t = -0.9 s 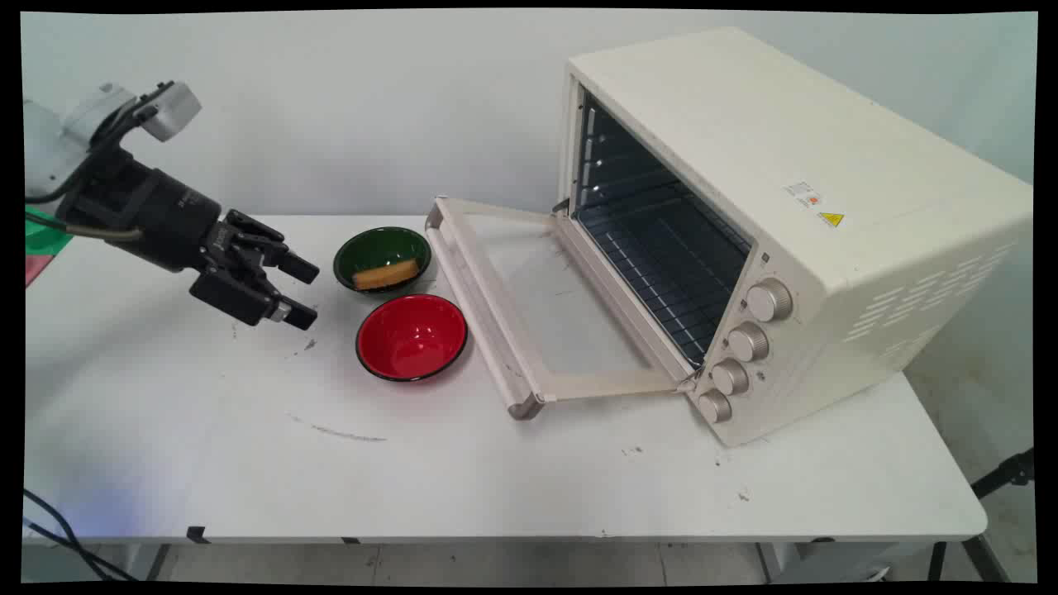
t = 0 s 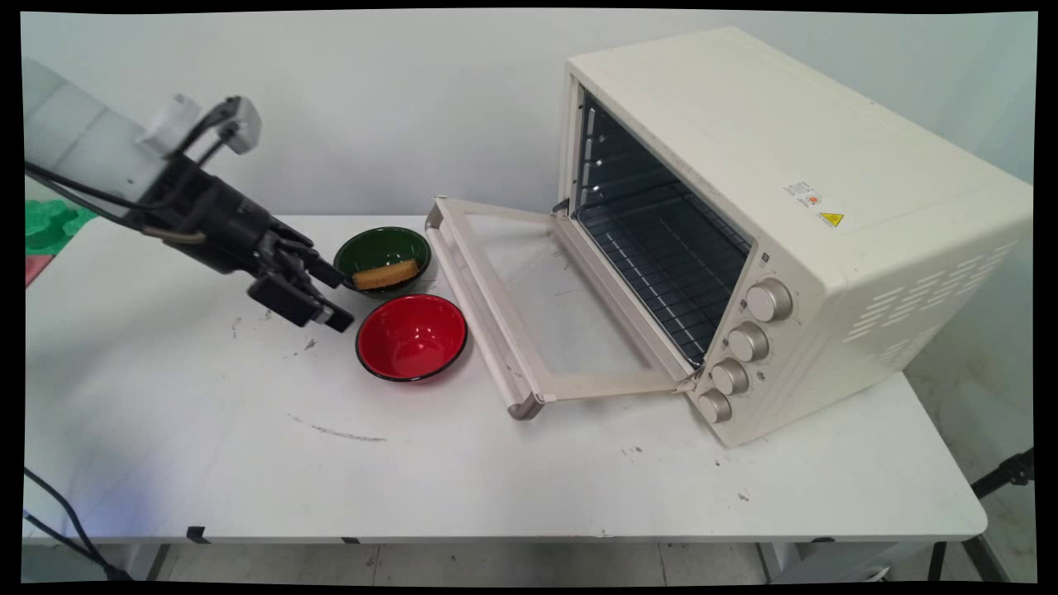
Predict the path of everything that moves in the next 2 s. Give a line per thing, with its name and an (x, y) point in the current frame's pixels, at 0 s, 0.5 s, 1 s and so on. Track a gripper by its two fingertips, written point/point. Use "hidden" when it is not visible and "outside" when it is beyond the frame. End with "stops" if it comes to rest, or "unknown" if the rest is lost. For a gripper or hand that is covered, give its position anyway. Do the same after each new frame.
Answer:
robot gripper: (349, 324)/(346, 279) (395, 331)/(389, 287) (422, 330)/(414, 290) (440, 325)/(431, 290) (458, 320)/(447, 291)

